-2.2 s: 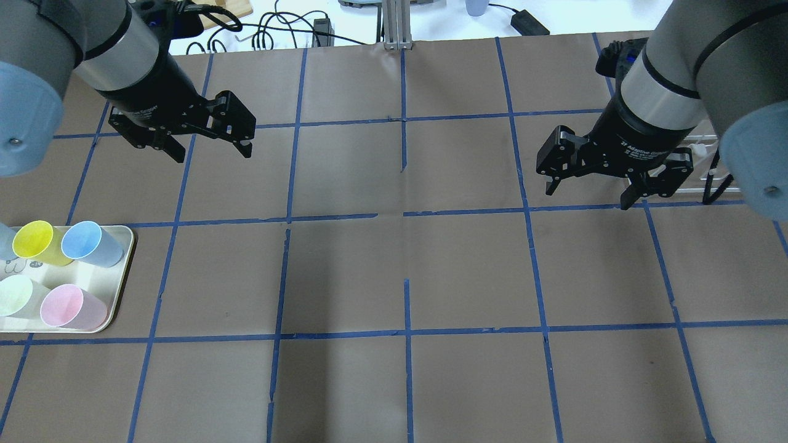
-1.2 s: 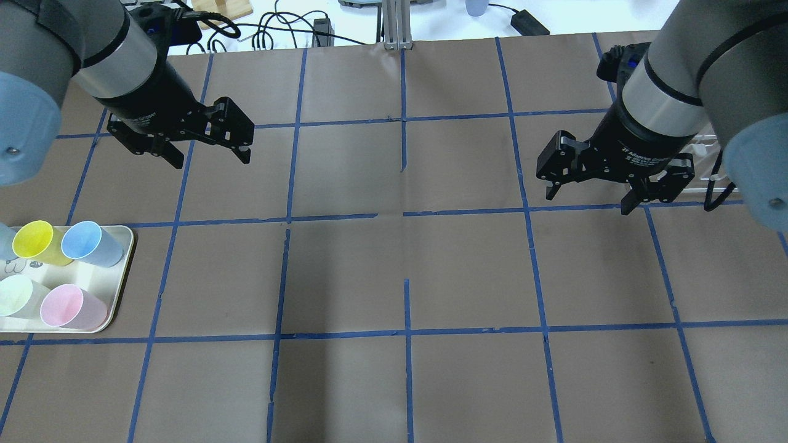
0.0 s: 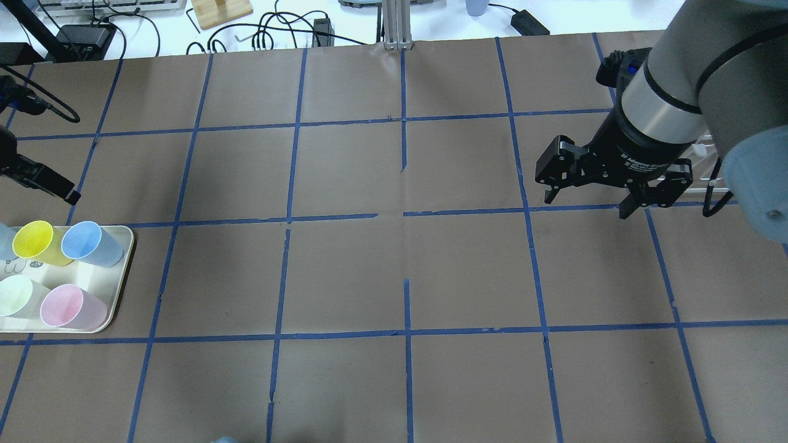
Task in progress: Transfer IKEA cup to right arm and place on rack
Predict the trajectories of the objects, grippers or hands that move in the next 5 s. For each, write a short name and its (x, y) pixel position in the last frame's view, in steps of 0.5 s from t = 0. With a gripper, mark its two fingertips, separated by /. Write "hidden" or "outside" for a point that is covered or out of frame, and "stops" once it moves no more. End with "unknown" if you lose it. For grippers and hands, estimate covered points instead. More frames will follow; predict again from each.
light blue cup: (92, 244) (92, 244) (92, 244) (92, 244) (92, 244) (93, 243) (87, 234) (97, 211) (158, 176) (222, 142) (283, 102)
robot's left gripper: (34, 182)/(77, 198) (33, 188)/(58, 217) (56, 202)/(73, 232) (68, 210)/(83, 237) (78, 217)/(90, 238) (87, 229)/(89, 232) (80, 228)/(80, 228) (78, 202)/(79, 203) (150, 176)/(151, 176) (243, 137)/(243, 136) (324, 84)/(324, 82)
robot's right gripper: (552, 197)/(619, 211) (548, 204)/(613, 218) (551, 206)/(617, 220) (549, 208)/(616, 222) (550, 212)/(617, 227) (539, 214)/(604, 231) (519, 207)/(581, 227) (445, 157)/(497, 195) (423, 59)/(447, 132) (461, 21)/(444, 107) (464, 64)/(444, 136)

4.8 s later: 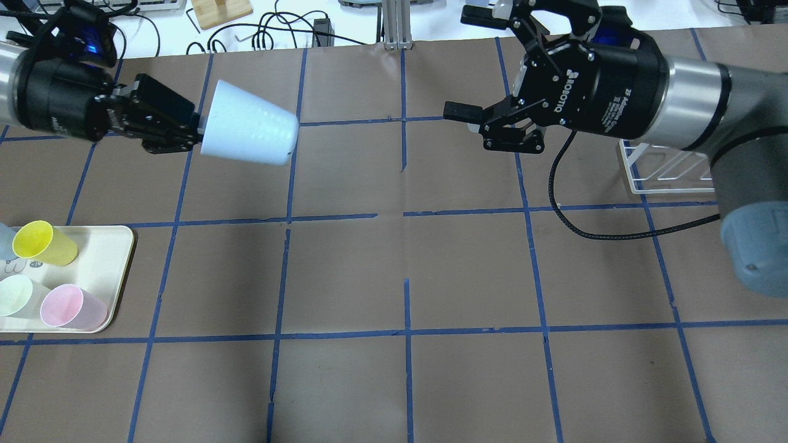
light blue cup: (249, 124) (349, 59) (365, 67) (373, 77) (384, 83) (400, 89) (404, 93) (404, 94) (405, 94) (414, 88) (434, 94)
robot's left gripper: (301, 99)/(301, 98) (348, 79)/(347, 77) (354, 93)/(354, 91) (364, 108)/(364, 106) (371, 111)/(371, 109) (385, 116)/(385, 115) (390, 119)/(390, 117) (388, 126)/(389, 102) (361, 145)/(367, 77) (274, 175)/(300, 124) (170, 168)/(223, 143)
robot's right gripper: (467, 54)/(445, 129) (454, 70)/(443, 142) (448, 56)/(443, 140) (444, 50)/(437, 138) (441, 45)/(434, 132) (415, 56)/(412, 142) (405, 65)/(404, 137) (402, 69)/(402, 134) (404, 67)/(403, 132) (413, 61)/(411, 126) (454, 48)/(451, 108)

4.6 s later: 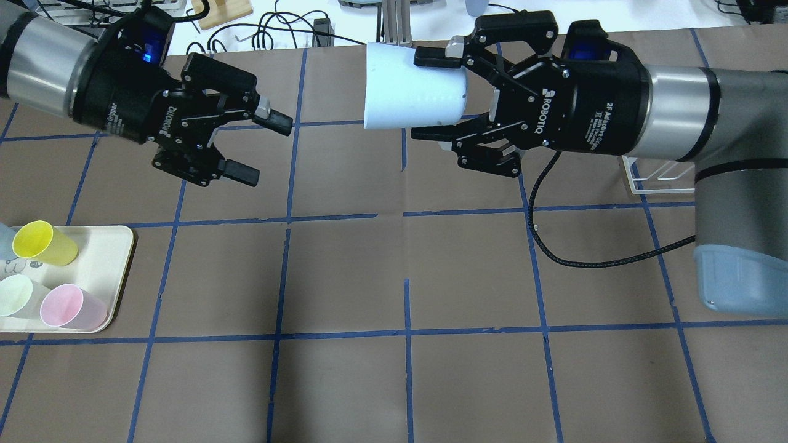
light blue cup: (415, 87) (437, 94) (457, 106) (473, 155) (513, 147) (578, 156) (644, 165) (679, 160) (712, 153) stops
robot's left gripper: (263, 177)/(292, 129) (164, 166)/(218, 143) (187, 157)/(247, 146) (186, 158)/(248, 144) (198, 159)/(261, 145) (197, 145)/(259, 132) (196, 142)/(260, 129) (193, 140)/(256, 127) (193, 132)/(256, 123) stops
robot's right gripper: (416, 60)/(413, 124) (455, 50)/(454, 109) (445, 108)/(461, 152) (460, 142)/(485, 177) (495, 129)/(528, 161) (557, 155)/(600, 169) (625, 160)/(670, 163) (687, 150)/(731, 147) (699, 148)/(740, 144) stops

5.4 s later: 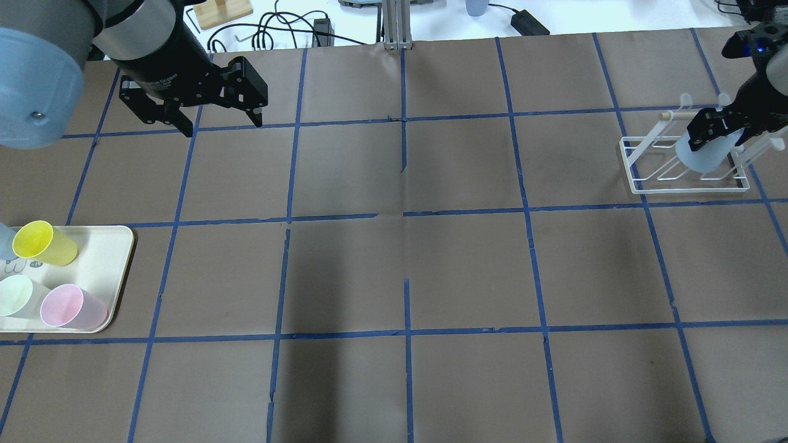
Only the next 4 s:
light blue cup: (707, 148) (698, 154) (693, 159) (689, 164) hidden hidden hidden (688, 165) (688, 165)
robot's right gripper: (696, 144)/(734, 140) (688, 150)/(725, 147) (681, 157)/(717, 154) (675, 161)/(718, 157) (682, 155)/(733, 151) (700, 163)/(762, 162) (625, 177)/(693, 184) (546, 195)/(614, 201) (565, 177)/(635, 187)

